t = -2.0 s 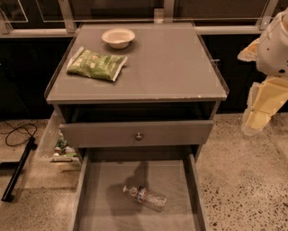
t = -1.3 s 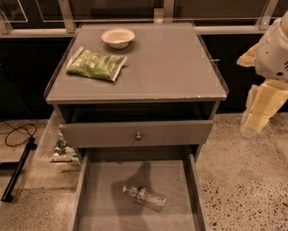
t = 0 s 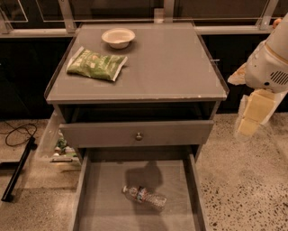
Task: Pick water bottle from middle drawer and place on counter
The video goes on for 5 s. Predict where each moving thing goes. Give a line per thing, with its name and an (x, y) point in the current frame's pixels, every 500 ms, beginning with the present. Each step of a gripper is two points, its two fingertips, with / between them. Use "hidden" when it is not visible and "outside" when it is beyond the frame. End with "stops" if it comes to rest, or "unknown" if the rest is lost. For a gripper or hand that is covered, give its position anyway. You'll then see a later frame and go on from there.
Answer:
robot gripper with yellow fingers: (228, 81)/(242, 137) (227, 81)/(241, 137) (227, 81)/(241, 137) (227, 82)/(241, 137) (227, 82)/(241, 137) (227, 82)/(241, 137) (227, 82)/(241, 137) (219, 102)/(230, 158) (211, 123)/(220, 179) (215, 143)/(218, 205) (216, 148)/(216, 211)

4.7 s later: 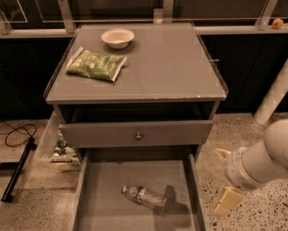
robot gripper with yellow fingers: (216, 150)/(217, 214) (216, 146)/(215, 209) (212, 144)/(206, 204) (205, 143)/(193, 199) (198, 142)/(180, 194) (194, 148)/(176, 200) (180, 162)/(166, 214) (167, 173)/(156, 225) (160, 175)/(150, 226) (156, 176)/(147, 225) (157, 177)/(147, 223)

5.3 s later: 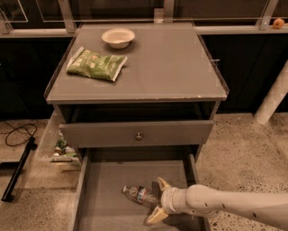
clear plastic water bottle: (145, 197) (145, 197) (145, 197) (144, 197) (145, 196) (147, 192) (152, 185) (160, 174) (168, 159) (173, 150) (172, 138)
robot gripper with yellow fingers: (159, 178)/(148, 222) (157, 180)/(147, 219) (154, 185)/(146, 212) (152, 189)/(147, 206) (152, 189)/(147, 205) (154, 186)/(150, 202) (160, 179)/(155, 196) (168, 168)/(163, 186) (177, 153)/(173, 171) (181, 143)/(178, 162) (180, 130)/(178, 150)

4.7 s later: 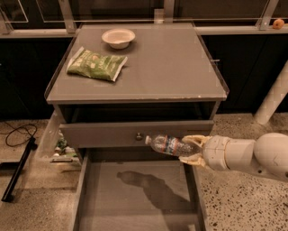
clear plastic water bottle: (175, 147) (171, 134) (167, 121) (164, 106) (164, 86) (164, 66) (163, 52) (162, 44) (163, 42) (164, 44) (164, 51)
robot gripper with yellow fingers: (183, 139)/(180, 158) (179, 125)/(177, 147) (175, 111)/(173, 135) (173, 95)/(172, 120) (173, 75)/(172, 100) (174, 54)/(173, 80) (173, 41)/(172, 65) (172, 33)/(171, 55) (172, 32)/(171, 52) (172, 34)/(170, 52) (171, 41)/(169, 58)

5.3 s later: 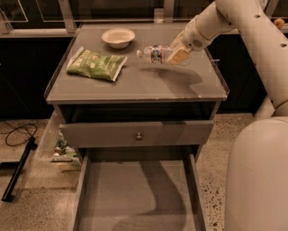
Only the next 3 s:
clear plastic water bottle: (164, 55) (160, 59) (159, 62) (160, 65) (160, 67) (160, 68) (160, 70)
robot gripper with yellow fingers: (170, 46)/(168, 62) (167, 50)/(164, 66) (166, 54)/(164, 70) (167, 56)/(164, 73) (168, 58)/(164, 75) (167, 58)/(163, 77) (166, 59)/(162, 78)

